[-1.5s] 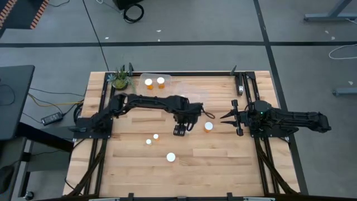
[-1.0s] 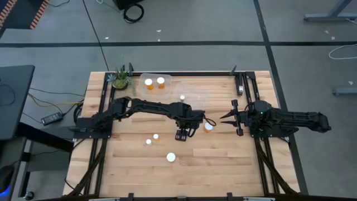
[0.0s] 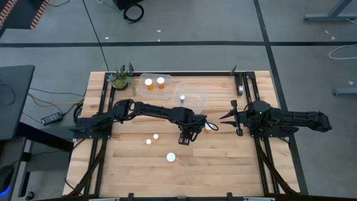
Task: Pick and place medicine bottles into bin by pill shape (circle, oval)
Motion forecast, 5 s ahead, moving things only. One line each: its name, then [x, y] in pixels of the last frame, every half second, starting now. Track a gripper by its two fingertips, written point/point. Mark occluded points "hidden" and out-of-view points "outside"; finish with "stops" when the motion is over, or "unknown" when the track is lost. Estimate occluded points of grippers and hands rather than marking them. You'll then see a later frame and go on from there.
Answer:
robot's left gripper: [190, 129]/[189, 135] [190, 130]/[189, 134] [191, 121]/[191, 124] [195, 101]/[195, 104] [195, 98]/[196, 101] [194, 103]/[195, 106] [194, 101]/[195, 107] [196, 97]/[196, 105] [200, 112]/[199, 120] [207, 118]/[206, 126] [213, 123]/[212, 132]

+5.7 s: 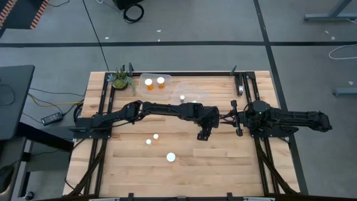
large orange pill bottle: hidden [208, 127] [208, 127] [208, 127] hidden hidden [172, 113] [160, 101] hidden [151, 85] [156, 88]
robot's left gripper: [213, 122]/[211, 132] [210, 121]/[209, 132] [209, 122]/[208, 131] [209, 123]/[208, 130] [203, 119]/[202, 126] [183, 118]/[182, 125] [175, 111]/[175, 118] [162, 96]/[163, 103] [155, 85]/[157, 92] [158, 82]/[161, 87] [158, 88]/[162, 93]

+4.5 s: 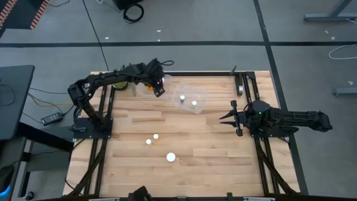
large orange pill bottle: [151, 85] [156, 88] [160, 90] [160, 90] [160, 92] hidden hidden hidden [160, 93] stops
robot's left gripper: [158, 82]/[161, 87] [158, 88]/[162, 93] [159, 88]/[163, 93] [159, 88]/[163, 93] [160, 88]/[164, 94] [159, 88]/[163, 95] [158, 84]/[163, 92] [158, 107]/[161, 116] [157, 122]/[161, 132] [151, 134]/[156, 144] [144, 138]/[151, 147]

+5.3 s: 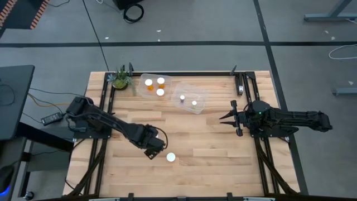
robot's left gripper: [142, 141]/[149, 149] [145, 141]/[151, 149] [144, 142]/[149, 150] [138, 146]/[142, 152] [141, 143]/[145, 150] [136, 139]/[140, 145] [140, 143]/[143, 147] [144, 142]/[149, 149] [146, 140]/[151, 146] [149, 141]/[152, 145] [149, 141]/[151, 144]

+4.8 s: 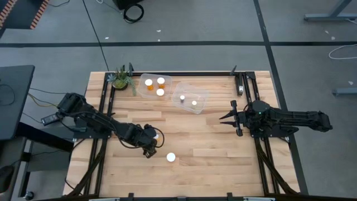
small white-capped yellowish bottle: hidden hidden [169, 118] [173, 107] [179, 93] [185, 90] hidden hidden hidden hidden hidden
robot's left gripper: [149, 141]/[151, 144] [155, 141]/[157, 144] [165, 128]/[167, 131] [173, 104]/[175, 107] [176, 88]/[178, 91] [188, 87]/[190, 90] [189, 92]/[191, 95] [186, 94]/[188, 97] [187, 94]/[189, 98] [186, 93]/[188, 99] [185, 95]/[187, 102]

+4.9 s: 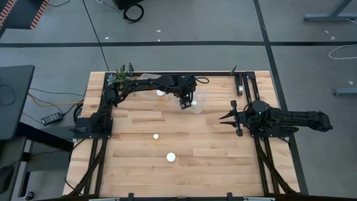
small orange pill bottle: [156, 137] [156, 137] [156, 137] [156, 137] hidden hidden hidden hidden [180, 112] [186, 106] [190, 100]
robot's left gripper: [185, 92]/[188, 99] [176, 114]/[177, 121] [165, 125]/[165, 132] [161, 128]/[164, 135] [160, 130]/[163, 139] [158, 133]/[161, 141] [157, 135]/[159, 140] [160, 133]/[162, 137] [173, 118]/[175, 122] [185, 100]/[187, 104] [188, 98]/[190, 101]

